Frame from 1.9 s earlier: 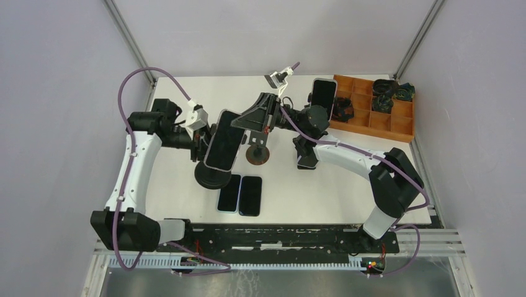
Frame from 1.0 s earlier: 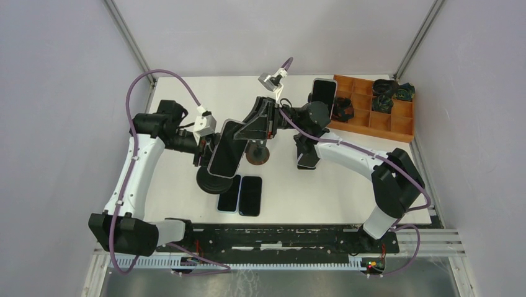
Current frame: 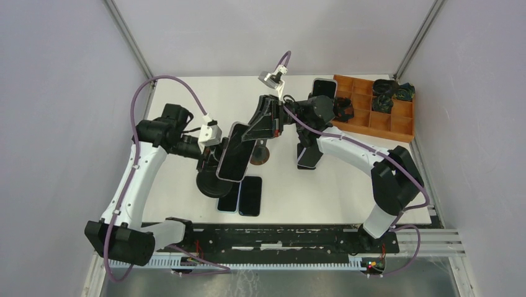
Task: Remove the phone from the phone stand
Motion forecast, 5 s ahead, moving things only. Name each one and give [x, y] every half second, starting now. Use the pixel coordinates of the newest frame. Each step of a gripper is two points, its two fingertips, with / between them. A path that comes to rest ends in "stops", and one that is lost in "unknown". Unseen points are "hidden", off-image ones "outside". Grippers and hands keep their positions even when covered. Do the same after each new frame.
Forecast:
black phone with pale rim: [236, 152] [240, 154] [242, 154] [245, 149] [253, 133] [267, 142] [275, 163] [272, 186] [273, 193] stops
robot's left gripper: [235, 163]/[234, 169] [238, 166]/[237, 171] [239, 166]/[238, 172] [239, 166]/[238, 172] [232, 182]/[231, 188] [233, 171]/[232, 177] [235, 161]/[235, 166] stops
robot's right gripper: [242, 135]/[240, 134] [245, 136]/[244, 135] [247, 136]/[246, 135] [249, 135]/[248, 134] [267, 106]/[266, 105] [275, 116]/[275, 114] [279, 174]/[280, 173] [271, 180]/[273, 180] [271, 175]/[285, 169] [276, 189]/[290, 181] [268, 196]/[282, 188]

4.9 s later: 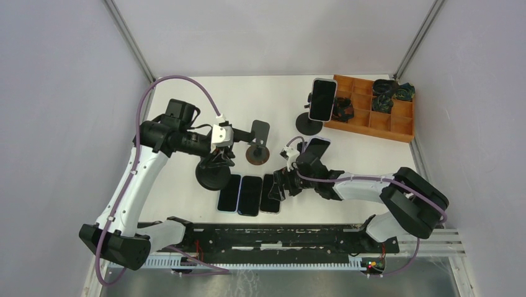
black clamp stand with round base: [223, 161] [222, 163] [220, 167] [218, 167] [219, 161] [236, 140] [236, 123] [233, 117] [233, 117] [236, 113] [237, 113]
robot's left gripper: [235, 158]/[235, 164] [235, 159]/[235, 165] [233, 166]/[233, 172] [231, 167]/[230, 173] [231, 157]/[230, 167] [226, 123]/[235, 148] [197, 97]/[216, 117] [197, 99]/[216, 118] [201, 104]/[219, 122] [204, 109]/[221, 127] [205, 110]/[221, 129]
robot's right gripper: [269, 196]/[282, 188] [254, 169]/[266, 157] [245, 155]/[249, 140] [242, 154]/[242, 148] [238, 146]/[238, 142] [229, 119]/[230, 116] [226, 95]/[228, 93] [219, 87]/[221, 87] [223, 91]/[225, 91] [228, 88]/[230, 88] [229, 88]/[230, 89]

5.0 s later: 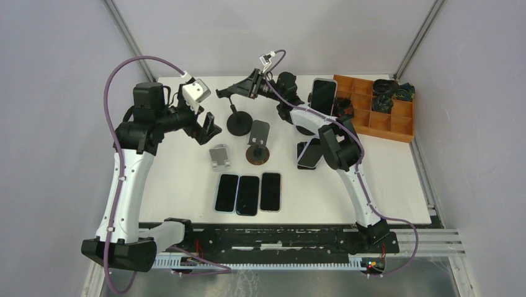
phone in lavender case: [312, 153] [312, 153] [312, 153] [312, 153] [312, 153] [312, 153] [312, 153] [309, 152] [300, 152] [291, 160] [274, 166]
black folding phone stand: [307, 156] [307, 156] [307, 156] [307, 156] [307, 156] [307, 156] [306, 156] [304, 156] [294, 158] [282, 166] [261, 174]
robot's left gripper: [205, 110]/[221, 129] [205, 110]/[221, 129] [205, 110]/[221, 129] [206, 110]/[222, 129] [209, 112]/[224, 131] [209, 114]/[224, 133] [211, 116]/[226, 133] [211, 117]/[226, 134] [212, 117]/[226, 135] [223, 134]/[229, 156] [232, 143]/[230, 170]
robot's right gripper: [229, 88]/[231, 89] [239, 92]/[250, 92] [236, 83]/[248, 77] [272, 126]/[287, 112] [306, 178]/[324, 173] [310, 166]/[326, 164] [305, 161]/[314, 158] [302, 158]/[309, 155] [295, 159]/[297, 158] [285, 168]/[286, 166] [270, 183]/[270, 181]

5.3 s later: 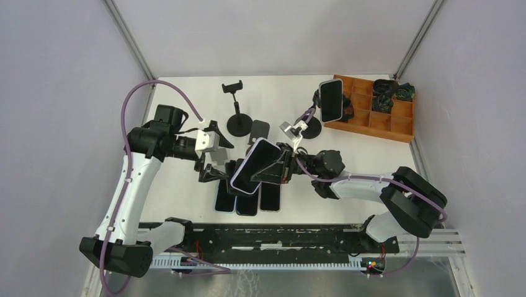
phone in lavender case: [256, 166] [245, 166] [240, 166] [241, 167] [243, 170] [262, 160] [288, 181] [298, 190] stops
black folding phone stand: [239, 176] [230, 178] [225, 178] [223, 179] stops
robot's left gripper: [234, 148]/[231, 176] [234, 153]/[232, 177] [232, 167]/[232, 170] [232, 166]/[231, 168] [229, 171]/[229, 173] stops
robot's right gripper: [250, 177]/[249, 175] [237, 180]/[236, 178] [234, 177]/[233, 176] [235, 174]/[234, 172] [245, 158]/[244, 157] [270, 139]/[269, 138] [287, 178]/[288, 177] [292, 185]/[294, 183] [288, 181]/[295, 177] [292, 179]/[309, 170] [289, 183]/[306, 176]

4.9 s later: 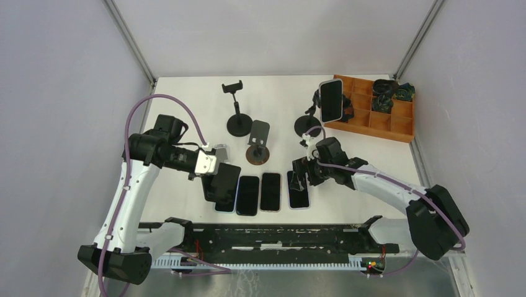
black folding phone stand: [222, 182] [223, 182] [223, 181] [225, 179] [230, 176] [254, 165] [282, 161] [280, 156] [281, 151] stops
robot's left gripper: [226, 171]/[226, 174] [228, 171]/[227, 174] [228, 171]/[228, 173] [230, 166]/[230, 168] [234, 165]/[234, 167] [231, 144]/[229, 174] [223, 130]/[228, 159] stops
robot's right gripper: [290, 186]/[307, 179] [260, 173]/[266, 158] [239, 181]/[239, 170] [232, 180]/[231, 177] [233, 175]/[233, 175] [249, 167]/[249, 167] [282, 158]/[282, 158] [280, 153]/[280, 153] [282, 149]/[283, 148] [282, 150]/[284, 146] [289, 148]/[293, 143]

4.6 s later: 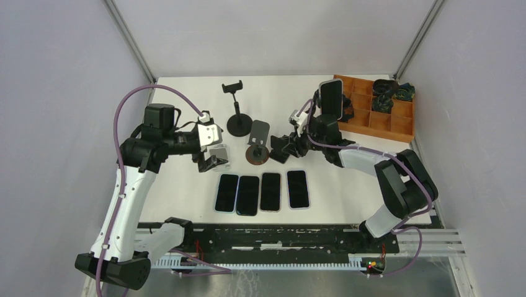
black phone in clear case: [331, 101] [331, 101] [331, 101] [331, 101] [331, 101] [328, 102] [325, 104] [318, 97] [318, 79] [313, 79] [272, 126]
black clamp stand with round base: [311, 117] [311, 117] [311, 117] [311, 117] [311, 117] [311, 117] [311, 118] [310, 116] [300, 100] [281, 100] [246, 150]
robot's left gripper: [223, 132]/[228, 160] [224, 132]/[228, 160] [223, 132]/[228, 160] [224, 131]/[229, 159] [224, 134]/[228, 162] [225, 136]/[229, 164] [219, 125]/[227, 151] [214, 125]/[226, 150] [218, 126]/[229, 151] [223, 122]/[233, 148] [227, 127]/[235, 155]
robot's right gripper: [283, 149]/[286, 145] [292, 146]/[297, 140] [297, 142]/[309, 133] [323, 97]/[343, 88] [328, 95]/[345, 89] [325, 90]/[332, 86] [322, 94]/[327, 91] [321, 88]/[323, 88] [328, 67]/[329, 66] [320, 66]/[320, 65] [269, 119]/[267, 118]

